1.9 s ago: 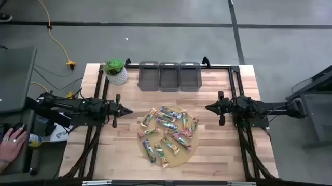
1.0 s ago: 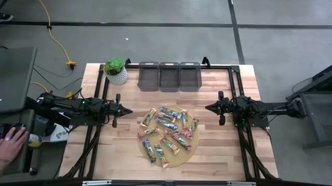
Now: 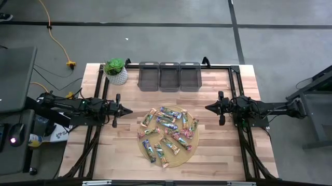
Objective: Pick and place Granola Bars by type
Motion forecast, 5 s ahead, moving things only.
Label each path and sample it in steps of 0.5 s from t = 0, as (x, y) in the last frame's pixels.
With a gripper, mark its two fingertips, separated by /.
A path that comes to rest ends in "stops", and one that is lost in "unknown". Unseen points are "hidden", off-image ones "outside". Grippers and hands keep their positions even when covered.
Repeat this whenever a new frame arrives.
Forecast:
robot's left gripper: (133, 112)/(133, 112) (133, 112)/(133, 112) (133, 112)/(133, 112) (133, 110)/(133, 110) (132, 113)/(132, 113) (124, 99)/(124, 99) (135, 102)/(134, 107) (139, 133)/(134, 139) (147, 152)/(142, 156) (146, 147)/(140, 151) (153, 148)/(148, 151)

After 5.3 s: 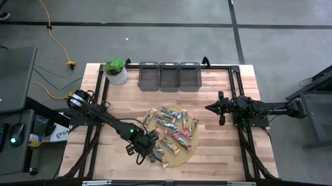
blue-wrapped granola bar: (149, 151) (149, 151) (149, 152) (149, 152) (149, 152) (150, 152) (154, 150) (164, 141) (176, 114) (159, 67) (146, 29)
robot's left gripper: (151, 145)/(145, 148) (152, 146)/(146, 149) (152, 145)/(147, 149) (153, 144)/(146, 149) (152, 146)/(147, 149) (151, 146)/(148, 148) (152, 145)/(149, 147) (160, 139)/(158, 143) (174, 109)/(174, 114) (158, 51)/(161, 55) (138, 36)/(142, 38)

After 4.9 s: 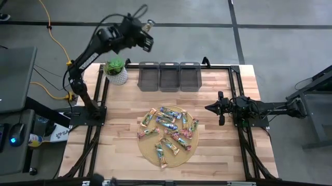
blue-wrapped granola bar: (146, 29) hidden (146, 80) stops
robot's left gripper: (140, 35)/(143, 37) (143, 58)/(146, 58) (142, 73)/(146, 73) (148, 72)/(151, 73) (156, 81)/(158, 84) (158, 113)/(157, 117) (156, 119)/(154, 126) (162, 121)/(159, 129) (165, 117)/(162, 125) (165, 119)/(162, 127) (166, 120)/(163, 127)

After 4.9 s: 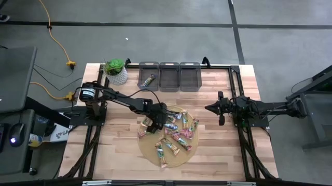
blue-wrapped granola bar: (167, 123) (168, 124) (167, 124) (166, 124) (164, 123) (164, 117) (158, 97) (148, 82) (148, 75) (148, 68) (149, 68)
robot's left gripper: (166, 120)/(162, 128) (166, 121)/(163, 127) (165, 122)/(164, 125) (163, 123)/(163, 125) (161, 123)/(160, 125) (163, 117)/(162, 119) (157, 96)/(157, 99) (147, 83)/(148, 85) (131, 57)/(133, 58) (140, 56)/(142, 56) (145, 69)/(147, 70)

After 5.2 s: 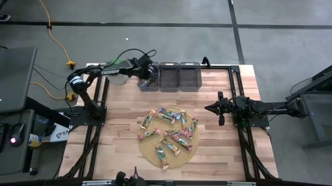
blue-wrapped granola bar: (151, 73) (153, 78) (154, 81) stops
robot's left gripper: (146, 74)/(148, 75) (146, 78)/(150, 80) (149, 73)/(153, 76) (157, 97)/(157, 103) (158, 107)/(157, 115) (167, 96)/(166, 105) (166, 102)/(164, 109) (168, 105)/(165, 112) (171, 105)/(168, 111) (170, 107)/(166, 113) (170, 109)/(166, 115)

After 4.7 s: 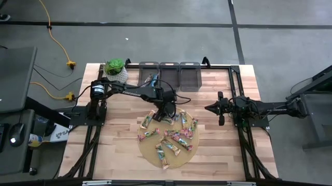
blue-wrapped granola bar: (169, 114) (169, 113) (169, 113) (169, 113) (169, 113) (169, 113) (171, 111) (178, 106) (179, 87) (164, 54) (149, 40)
robot's left gripper: (170, 108)/(166, 115) (172, 109)/(168, 115) (172, 109)/(169, 116) (172, 110)/(169, 116) (172, 112)/(169, 118) (172, 112)/(170, 118) (171, 113)/(170, 116) (176, 111)/(175, 113) (186, 92)/(186, 94) (167, 49)/(168, 51) (142, 37)/(144, 38)

